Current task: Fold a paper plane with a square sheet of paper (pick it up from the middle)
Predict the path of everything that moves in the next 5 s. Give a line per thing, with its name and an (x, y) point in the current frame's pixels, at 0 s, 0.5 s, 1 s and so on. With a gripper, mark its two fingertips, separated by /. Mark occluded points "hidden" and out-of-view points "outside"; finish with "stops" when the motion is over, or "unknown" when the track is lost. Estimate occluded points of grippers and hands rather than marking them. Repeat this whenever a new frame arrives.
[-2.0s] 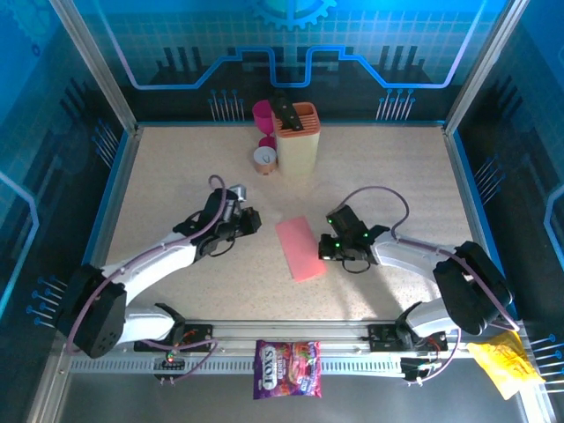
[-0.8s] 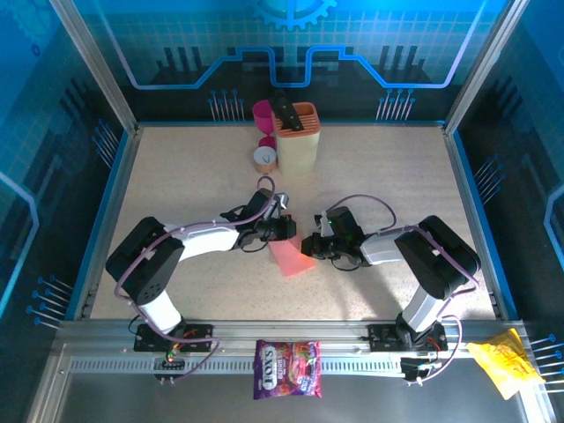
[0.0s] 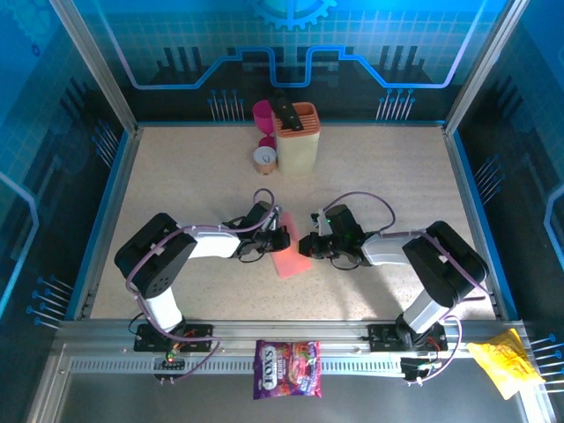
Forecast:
robot's left gripper: (287, 242)/(288, 241) (286, 241)/(287, 241) (268, 245)/(283, 242) (264, 250)/(279, 246) (264, 249)/(280, 245) (269, 245)/(285, 241) (270, 244)/(285, 240) (268, 246)/(283, 242) (268, 244)/(279, 241) (271, 244)/(278, 242) (273, 245)/(273, 245)

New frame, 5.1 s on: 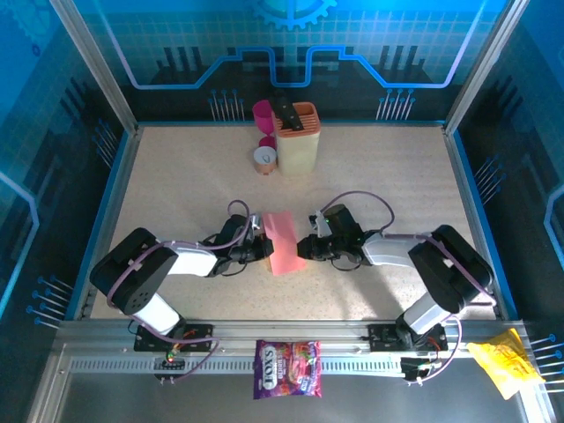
robot's left gripper: (272, 247)/(273, 247) (271, 244)/(271, 244) (269, 248)/(269, 248) (269, 248)/(269, 248) (268, 248)/(270, 246) (253, 235)/(262, 228) (277, 216)/(280, 215) (279, 226)/(280, 225) stops
robot's right gripper: (296, 252)/(299, 252) (280, 269)/(292, 261) (269, 276)/(283, 265) (273, 271)/(278, 267) (278, 266)/(278, 266) (279, 269)/(280, 269) (278, 270)/(278, 270) (275, 265)/(275, 265) (281, 253)/(281, 253) (282, 248)/(283, 248) (287, 242)/(287, 242)

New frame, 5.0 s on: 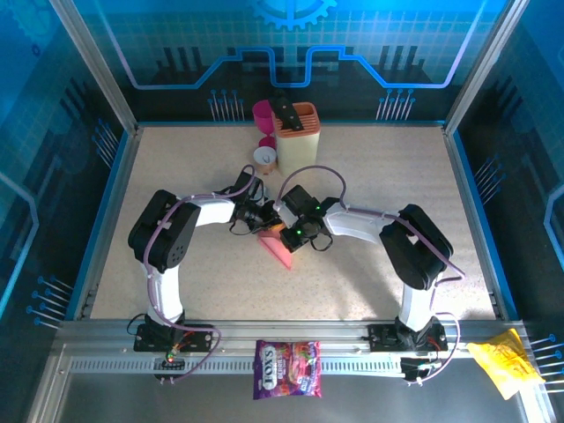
robot's left gripper: (281, 224)/(281, 224) (281, 224)/(281, 224) (281, 224)/(281, 224) (281, 224)/(281, 224) (281, 224)/(281, 224) (281, 224)/(281, 224) (281, 224)/(281, 224) (281, 224)/(282, 224) (281, 224)/(282, 224) (273, 218)/(274, 218) (269, 234)/(270, 234)

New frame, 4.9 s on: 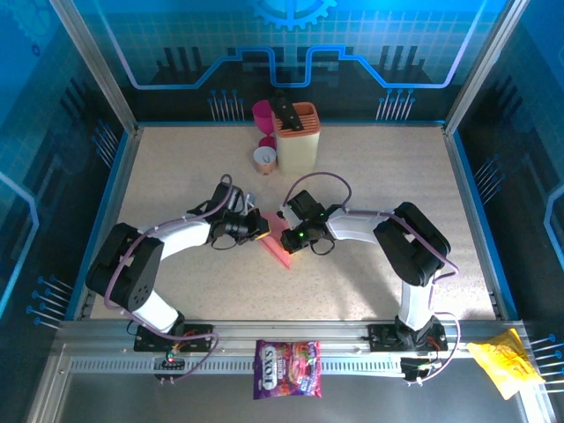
robot's left gripper: (269, 230)/(270, 230) (271, 235)/(272, 235) (271, 239)/(271, 238) (269, 244)/(269, 244) stops
robot's right gripper: (285, 246)/(286, 246) (285, 246)/(285, 246) (285, 246)/(285, 245) (285, 245)/(285, 245) (285, 245)/(285, 245) (284, 246)/(290, 244) (274, 262)/(275, 261) (272, 257)/(273, 256) (277, 260)/(277, 260) (279, 261)/(279, 260) (286, 262)/(286, 262)

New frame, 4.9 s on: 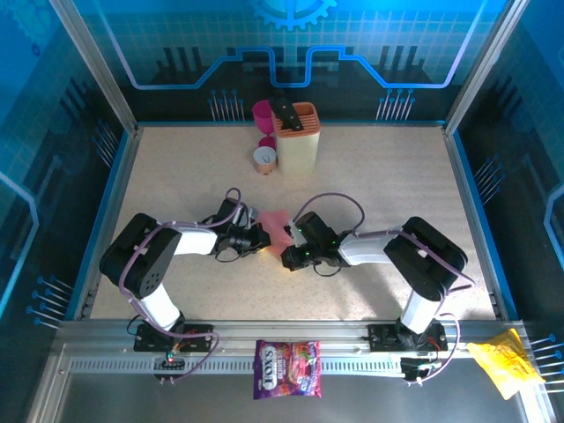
pink sheet of paper: (275, 234) (274, 233) (273, 232) (268, 232) (268, 232) (268, 232) (266, 232) (259, 234) stops
robot's left gripper: (270, 244)/(270, 244) (270, 244)/(271, 244) (267, 243)/(268, 243) (264, 243)/(265, 243) (263, 243)/(263, 243) (263, 243)/(263, 243) (261, 243)/(262, 242) (258, 249)/(258, 249) (266, 251)/(266, 251) (273, 248)/(274, 247) (274, 245)/(275, 245)
robot's right gripper: (284, 262)/(285, 261) (292, 264)/(292, 264) (296, 261)/(297, 261) (279, 257)/(286, 255) (282, 244)/(289, 243) (277, 246)/(279, 246) (277, 257)/(277, 257) (282, 255)/(282, 255) stops

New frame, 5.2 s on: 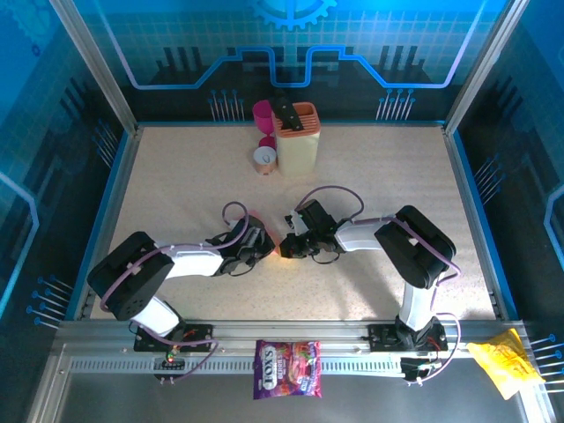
robot's left gripper: (270, 244)/(271, 244) (264, 244)/(264, 243) (245, 242)/(246, 242) (246, 242)/(246, 242) (246, 241)/(247, 241) (247, 241)/(247, 240) (246, 242)/(246, 241) (238, 246)/(242, 244) (252, 250)/(253, 249) stops
robot's right gripper: (282, 254)/(282, 254) (282, 254)/(282, 254) (282, 254)/(282, 254) (274, 242)/(274, 242) (262, 252)/(262, 252) (278, 250)/(278, 250) (288, 248)/(288, 248) (288, 248)/(288, 248) (289, 252)/(289, 253) (268, 247)/(268, 247) (266, 251)/(266, 251)

